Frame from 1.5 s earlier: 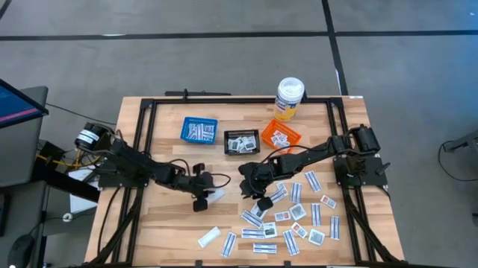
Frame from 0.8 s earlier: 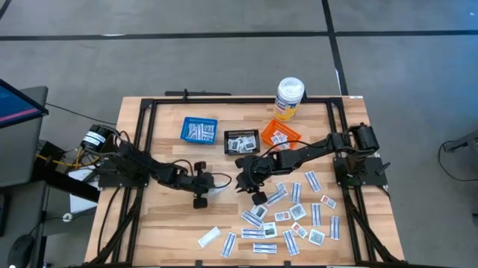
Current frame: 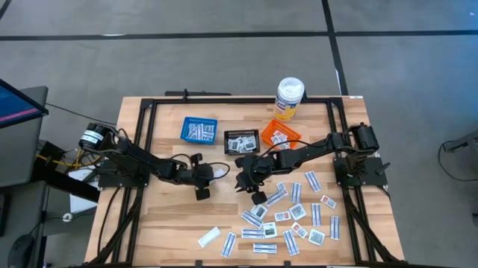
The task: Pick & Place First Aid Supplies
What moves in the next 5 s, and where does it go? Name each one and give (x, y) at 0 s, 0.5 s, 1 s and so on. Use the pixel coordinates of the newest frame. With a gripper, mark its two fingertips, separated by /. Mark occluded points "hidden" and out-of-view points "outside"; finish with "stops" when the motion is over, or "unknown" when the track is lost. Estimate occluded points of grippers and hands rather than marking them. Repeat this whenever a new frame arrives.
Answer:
white wrapped bandage: (214, 175) (214, 166) (214, 158) (200, 129) (199, 132) (199, 132) (199, 132) (199, 132) (199, 132) (199, 132) hidden
white wrapped bandage: (209, 237) (209, 237) (209, 237) (209, 237) (209, 237) (209, 237) (209, 237) (209, 237) (212, 198) (214, 165) (211, 153)
robot's left gripper: (213, 173)/(214, 178) (214, 179)/(215, 182) (215, 159)/(215, 160) (196, 127)/(197, 129) (213, 147)/(214, 152) (212, 212)/(210, 218) (219, 224)/(216, 229) (219, 226)/(216, 231) (218, 215)/(218, 215) (212, 141)/(212, 141) (196, 126)/(197, 126)

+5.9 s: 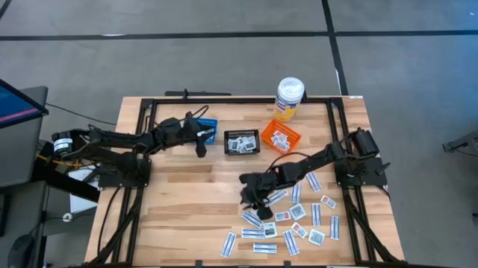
blue-striped wrapped bandage: (252, 219) (252, 219) (246, 202) (238, 181) (234, 172) (233, 172) (233, 172) (233, 176) (230, 183) (228, 179) (227, 178)
robot's left gripper: (214, 127)/(216, 131) (214, 126)/(216, 131) (214, 126)/(216, 131) (220, 149)/(220, 154) (223, 163)/(223, 168) (231, 168)/(232, 172) (232, 170)/(232, 171) (231, 172)/(231, 172) (230, 179)/(230, 180) (231, 179)/(231, 179) (230, 175)/(230, 176)
robot's right gripper: (243, 210)/(241, 206) (247, 215)/(242, 206) (244, 211)/(244, 210) (230, 187)/(230, 186) (232, 163)/(232, 163) (231, 163)/(231, 163) (232, 164)/(232, 164) (231, 176)/(232, 169) (227, 189)/(228, 178) (228, 184)/(229, 175) (228, 182)/(228, 178)

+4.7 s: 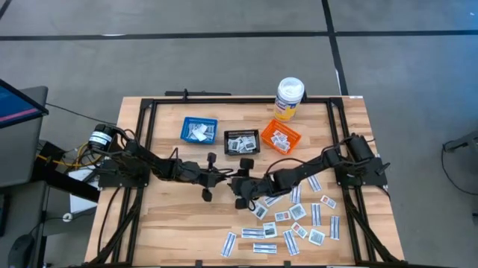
blue-striped wrapped bandage: (228, 179) (227, 178) (226, 177) (227, 177) (228, 177) (228, 177) (228, 177) (227, 175) (225, 171) (205, 142) (197, 128)
robot's left gripper: (231, 177)/(231, 177) (230, 175)/(230, 176) (230, 175)/(230, 175) (230, 175)/(230, 175) (231, 174)/(231, 174) (231, 174)/(231, 174) (230, 174)/(230, 175) (229, 173)/(229, 173) (229, 172)/(229, 173) (209, 133)/(209, 133) (192, 133)/(192, 134)
robot's right gripper: (228, 183)/(229, 176) (228, 181)/(228, 180) (229, 179)/(229, 179) (231, 183)/(231, 180) (230, 179)/(232, 171) (229, 177)/(230, 174) (230, 175)/(230, 175) (230, 177)/(230, 176) (234, 172)/(234, 172) (238, 167)/(238, 167) (238, 164)/(238, 164)

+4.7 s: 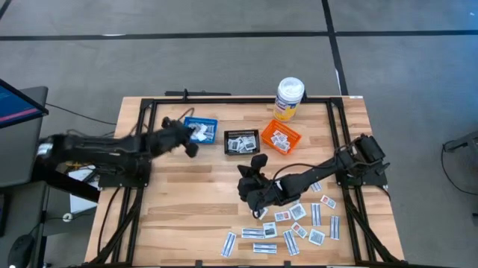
blue-striped wrapped bandage: hidden hidden hidden (275, 197) (275, 197) (275, 197) (275, 197) (273, 198) (270, 198) (247, 187) (241, 184)
robot's left gripper: (196, 128)/(196, 128) (191, 131)/(192, 132) (196, 125)/(199, 128) (207, 142)/(209, 146) (216, 163)/(215, 168) (216, 161)/(216, 166) (216, 161)/(216, 166) (216, 160)/(216, 166) (216, 160)/(216, 166) (217, 161)/(217, 166) (225, 172)/(225, 177)
robot's right gripper: (238, 165)/(239, 165) (238, 164)/(238, 164) (238, 164)/(238, 164) (244, 168)/(244, 168) (271, 176)/(271, 176) (274, 177)/(276, 174) (281, 190)/(283, 187) (277, 192)/(279, 190) (276, 192)/(276, 191) (254, 180)/(254, 179) (241, 179)/(241, 179)

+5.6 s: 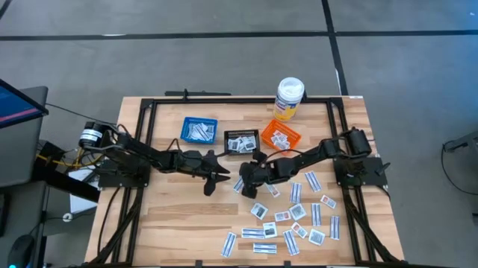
blue-striped wrapped bandage: (240, 183) (240, 182) (236, 182) (234, 182) (234, 182) (234, 182) (233, 182) (232, 180) (229, 178) (229, 177) (230, 181)
robot's right gripper: (243, 177)/(245, 171) (245, 176)/(246, 174) (239, 174)/(239, 174) (233, 178)/(233, 178) (234, 178)/(234, 178) (234, 177)/(234, 177) (235, 177)/(235, 177) (233, 173)/(233, 173) (231, 172)/(231, 172) (233, 174)/(233, 172) (233, 181)/(235, 174)

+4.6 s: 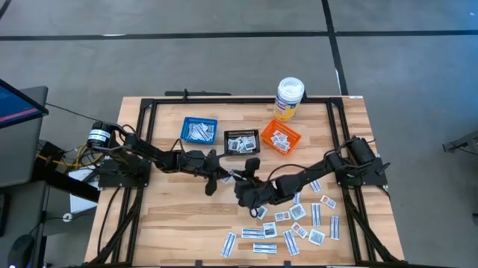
robot's right gripper: (233, 175)/(234, 171) (233, 182)/(235, 174) (232, 181)/(234, 175) (233, 179)/(233, 179) (235, 179)/(235, 179) (237, 180)/(237, 180) (239, 179)/(239, 179) (241, 178)/(241, 178) (237, 182)/(237, 178) (230, 179)/(230, 173) (231, 177)/(231, 176)

